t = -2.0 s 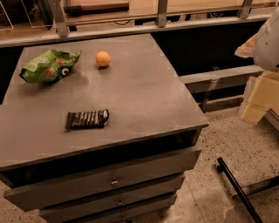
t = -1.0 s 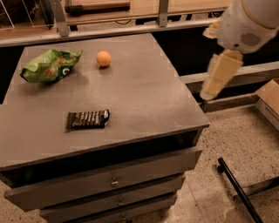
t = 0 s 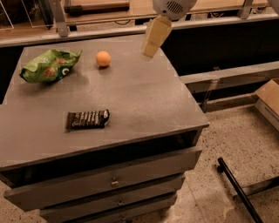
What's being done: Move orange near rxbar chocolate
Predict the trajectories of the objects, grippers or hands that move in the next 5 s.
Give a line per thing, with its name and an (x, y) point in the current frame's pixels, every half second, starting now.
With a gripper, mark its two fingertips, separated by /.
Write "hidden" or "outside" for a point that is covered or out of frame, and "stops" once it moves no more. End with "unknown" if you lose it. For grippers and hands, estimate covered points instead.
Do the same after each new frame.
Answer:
robot gripper: (145, 58)/(148, 7) (143, 62)/(148, 20) (139, 59)/(148, 31) (129, 43)/(140, 28) (118, 39)/(131, 27) (107, 40)/(120, 28) (99, 47)/(112, 33) (95, 56)/(108, 39) (92, 62)/(105, 45) (92, 66)/(106, 47) (92, 66)/(104, 48)

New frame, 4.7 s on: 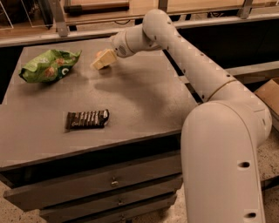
orange: (103, 59) (103, 59) (103, 58) (102, 57) (99, 54) (98, 46) (96, 48) (97, 58) (103, 77) (102, 81) (101, 85)
robot gripper: (92, 67)/(106, 48) (92, 65)/(104, 48) (93, 62)/(101, 49) (92, 60)/(99, 48) (89, 57)/(96, 45) (87, 47)/(94, 36) (85, 49)/(92, 38) (86, 60)/(92, 49) (93, 80)/(97, 67) (92, 84)/(96, 70) (90, 88)/(95, 74)

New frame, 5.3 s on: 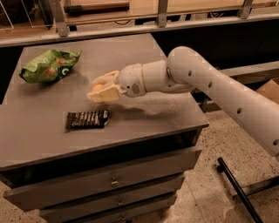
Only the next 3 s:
orange: (99, 94) (97, 97) (96, 99) (96, 100) (96, 99) (97, 100) (94, 101)
robot gripper: (88, 96)/(93, 83) (86, 100)/(91, 86) (84, 102)/(90, 86) (84, 106)/(93, 81) (87, 115)/(100, 75) (99, 112)/(110, 71) (122, 119)/(130, 69)

